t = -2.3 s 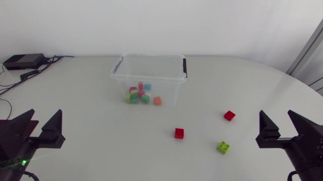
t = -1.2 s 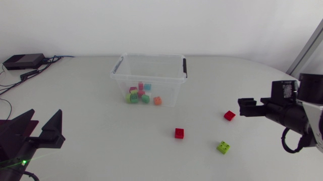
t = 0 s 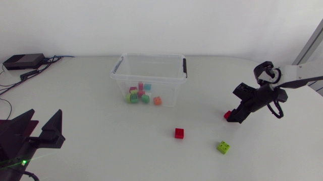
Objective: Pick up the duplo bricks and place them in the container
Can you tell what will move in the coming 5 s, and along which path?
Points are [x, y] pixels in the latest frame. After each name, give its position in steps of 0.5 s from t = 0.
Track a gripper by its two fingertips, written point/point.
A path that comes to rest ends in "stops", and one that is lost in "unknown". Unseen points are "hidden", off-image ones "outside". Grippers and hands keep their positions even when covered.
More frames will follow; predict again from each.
red duplo brick: [229, 116] [228, 115] [221, 104] [201, 73] [175, 67] [158, 90] [154, 88] stops
red duplo brick: [179, 133] [179, 133] [179, 133] [179, 133] [179, 133] [179, 133] [179, 133] [179, 133] [179, 133] [183, 133] [185, 121]
robot's right gripper: [226, 123]/[235, 114] [227, 122]/[232, 116] [224, 121]/[227, 117] [197, 77]/[201, 72] [166, 59]/[170, 55] [167, 68]/[178, 57] [190, 121]/[193, 101] [185, 144]/[186, 123] [179, 145]/[179, 126] [178, 140]/[178, 132] [187, 130]/[187, 123]

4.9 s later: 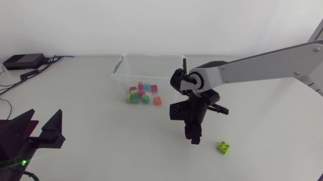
red duplo brick: [190, 133] [167, 70] [164, 80] [161, 88] stops
lime green duplo brick: [223, 147] [223, 147] [223, 147] [223, 147] [223, 147] [223, 147] [225, 142] [228, 134] [222, 116] [181, 69] [157, 61]
robot's right gripper: [189, 140]/[189, 133] [165, 78]/[167, 72] [158, 75]/[166, 64] [194, 75]/[208, 61] [222, 142]/[234, 126] [221, 154]/[231, 138] [220, 157]/[228, 142] [220, 156]/[224, 148] [222, 116]/[226, 110] [176, 74]/[181, 69] [151, 57]/[157, 53]

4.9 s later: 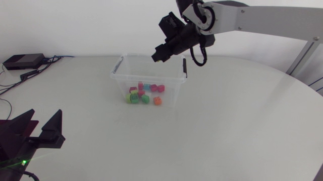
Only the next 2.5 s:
lime green duplo brick: [158, 57] [155, 73] [152, 89] [151, 93] stops
orange duplo brick: [157, 101] [161, 100] [165, 100] stops
robot's right gripper: [155, 60]/[161, 57] [153, 54]/[169, 45] [220, 43]/[245, 33] [261, 80]/[294, 72] [259, 101]/[291, 97] [252, 114]/[279, 113]

